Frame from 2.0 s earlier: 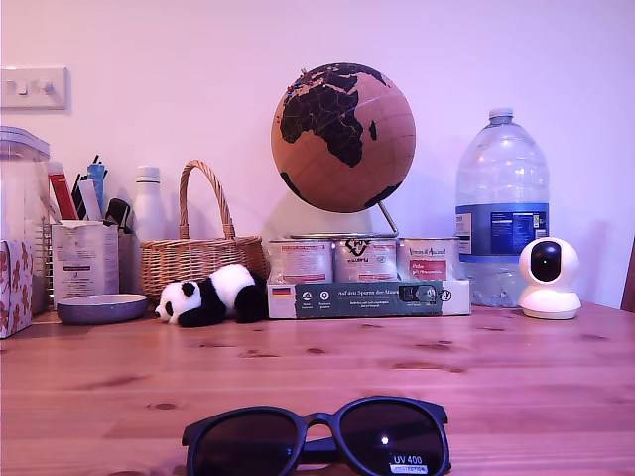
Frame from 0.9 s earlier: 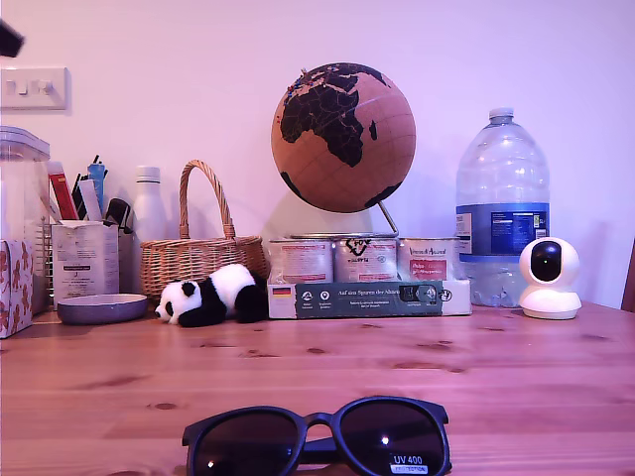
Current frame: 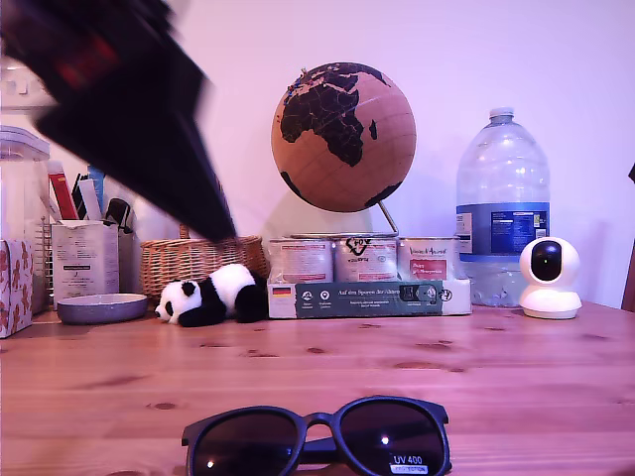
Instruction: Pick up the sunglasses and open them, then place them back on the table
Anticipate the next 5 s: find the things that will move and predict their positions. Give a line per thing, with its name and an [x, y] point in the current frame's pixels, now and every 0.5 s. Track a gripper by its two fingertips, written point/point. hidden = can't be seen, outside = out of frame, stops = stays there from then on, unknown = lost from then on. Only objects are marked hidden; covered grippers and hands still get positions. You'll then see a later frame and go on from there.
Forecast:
black sunglasses: [317, 440] [317, 440] [317, 440] [317, 440] [316, 438] [321, 406] [326, 375] [329, 332] [326, 234] [311, 133] [302, 173]
robot's left gripper: [221, 232]/[220, 232] [271, 368]/[267, 390] [316, 385]/[320, 421] [329, 437]/outside [333, 449]/[335, 464] [338, 443]/[339, 455] [326, 410]/[325, 414] [339, 334]/[338, 338] [335, 243]/[334, 247] [299, 145]/[297, 149] [285, 239]/[283, 245]
robot's right gripper: outside outside outside outside outside outside outside [619, 243]/[620, 244] [535, 208]/[535, 209] [480, 167]/[479, 179] [457, 186]/[448, 182]

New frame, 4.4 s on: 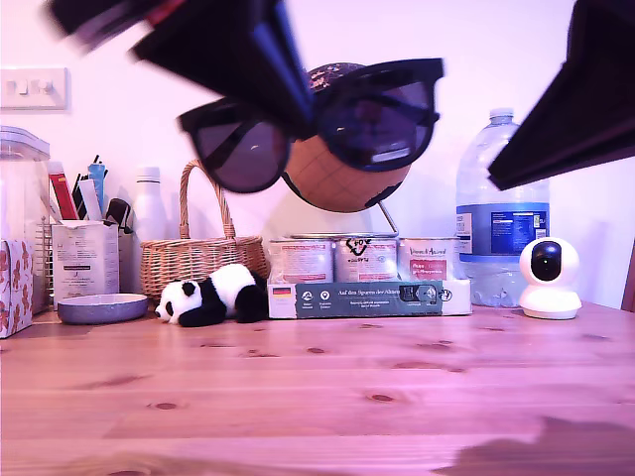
black sunglasses: [313, 125] [304, 165] [296, 206] [290, 238] [296, 238] [311, 240] [315, 253] [307, 264] [287, 265] [294, 304] [316, 275]
robot's left gripper: [313, 127]/[312, 131] [289, 228]/[287, 233] [281, 241]/[279, 246] [285, 241]/[283, 247] [291, 243]/[288, 248] [299, 254]/[296, 260] [299, 268]/[295, 274] [291, 281]/[287, 287] [274, 278]/[270, 284] [282, 338]/[278, 344] [304, 295]/[301, 301]
robot's right gripper: [491, 174]/[491, 181] [459, 181]/[453, 181] [441, 210]/[426, 199] [408, 271]/[397, 251] [404, 262]/[397, 240] [385, 229]/[386, 205] [378, 174]/[389, 152] [442, 203]/[452, 182] [479, 258]/[494, 244] [384, 158]/[406, 176] [343, 217]/[370, 237]

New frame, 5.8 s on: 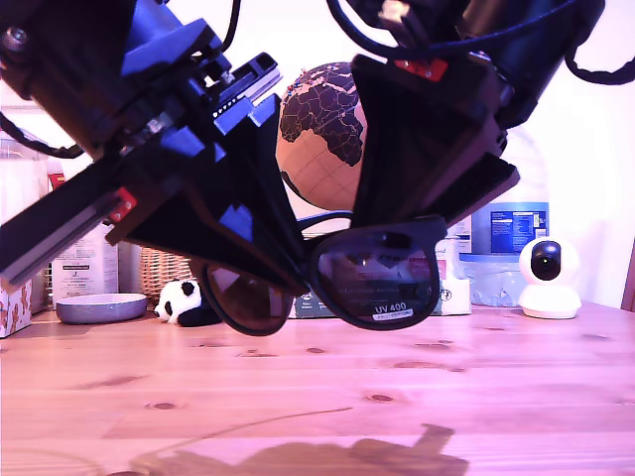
black sunglasses: [320, 274] [319, 266] [317, 258] [315, 264] [296, 279] [291, 276] [316, 272] [324, 259] [332, 248] [328, 254] [314, 265]
robot's left gripper: [312, 283]/[308, 288] [313, 272]/[310, 277] [313, 257]/[311, 262] [316, 245]/[314, 249] [282, 279]/[279, 284] [279, 279]/[276, 283] [279, 280]/[274, 285] [292, 263]/[288, 268] [298, 259]/[293, 264] [285, 278]/[280, 283] [273, 284]/[268, 288]
robot's right gripper: [352, 260]/[381, 264] [376, 268]/[407, 265] [396, 262]/[434, 260] [417, 260]/[457, 262] [498, 262]/[544, 261] [475, 254]/[517, 255] [385, 144]/[399, 143] [369, 150]/[362, 136] [355, 212]/[351, 188] [380, 192]/[376, 165] [462, 201]/[467, 178]

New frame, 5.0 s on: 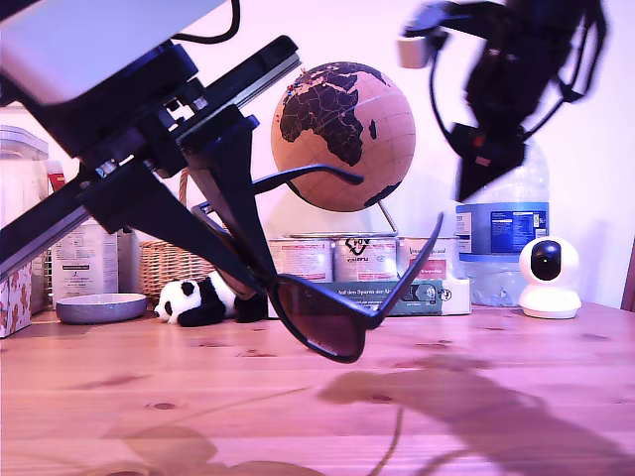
black sunglasses: [314, 265] [289, 250] [286, 267] [283, 284] [337, 324] [341, 353] [333, 379] [331, 385] stops
robot's left gripper: [273, 284]/[268, 288] [292, 253]/[290, 257] [351, 140]/[353, 140] [347, 268]/[351, 268] [405, 310]/[410, 310] [409, 369]/[414, 370] [417, 363]/[436, 365] [429, 309]/[468, 311] [430, 66]/[430, 66] [336, 37]/[336, 37] [187, 110]/[187, 109]
robot's right gripper: [462, 201]/[467, 178] [515, 223]/[516, 223] [574, 86]/[575, 86] outside outside outside outside outside outside outside outside

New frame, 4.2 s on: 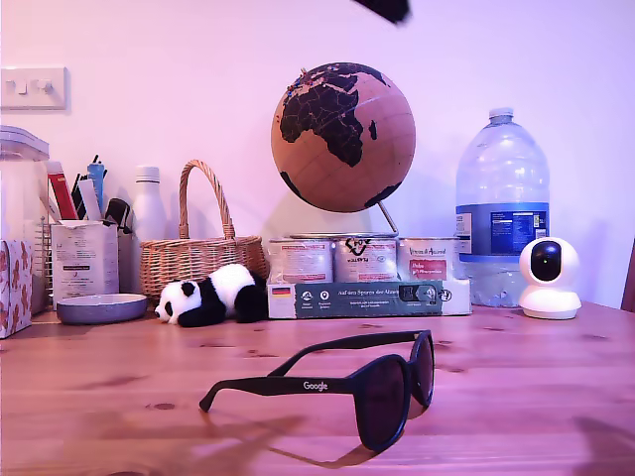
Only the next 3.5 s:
robot's left gripper: [406, 27]/[407, 27] [310, 31]/[311, 31] [141, 122]/[142, 122] [40, 173]/[40, 173] outside outside outside outside

